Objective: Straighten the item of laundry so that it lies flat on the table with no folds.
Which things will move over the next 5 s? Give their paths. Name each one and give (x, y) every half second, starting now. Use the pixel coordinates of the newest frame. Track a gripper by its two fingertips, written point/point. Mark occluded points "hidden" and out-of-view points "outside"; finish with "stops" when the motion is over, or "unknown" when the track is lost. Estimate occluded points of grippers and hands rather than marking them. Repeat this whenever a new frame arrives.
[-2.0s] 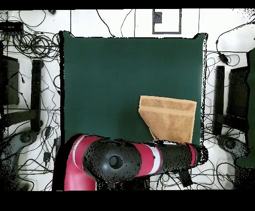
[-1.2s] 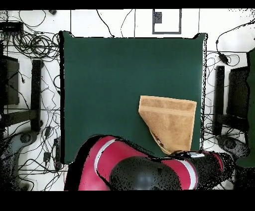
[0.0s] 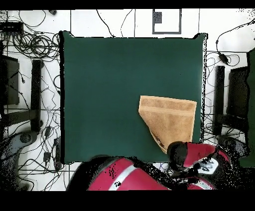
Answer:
gripper: (200, 165)/(203, 173) (198, 161)/(201, 169) (200, 146)/(204, 153) (203, 129)/(208, 135) (204, 117)/(209, 123) (202, 115)/(207, 119) (202, 116)/(208, 121) (197, 114)/(203, 119) (190, 110)/(195, 116) stops

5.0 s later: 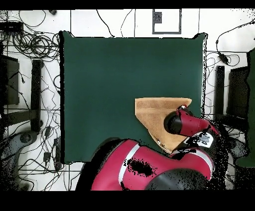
gripper: (190, 109)/(194, 116) (190, 110)/(194, 116) (200, 118)/(205, 124) (221, 137)/(227, 144) (229, 128)/(236, 135) (222, 124)/(229, 131) (208, 121)/(215, 127) (190, 113)/(198, 118) (177, 110)/(184, 116) (163, 110)/(169, 116) (154, 113)/(159, 120)

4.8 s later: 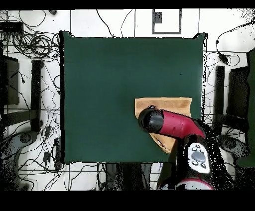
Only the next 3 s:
tan towel: (167, 123) (167, 123) (167, 123) (167, 123) (167, 122) (170, 122) (180, 119)
gripper: (156, 113)/(161, 119) (146, 115)/(151, 121) (146, 113)/(149, 120) (146, 113)/(149, 120) (147, 112)/(151, 119) (152, 110)/(156, 116) (167, 105)/(167, 105)

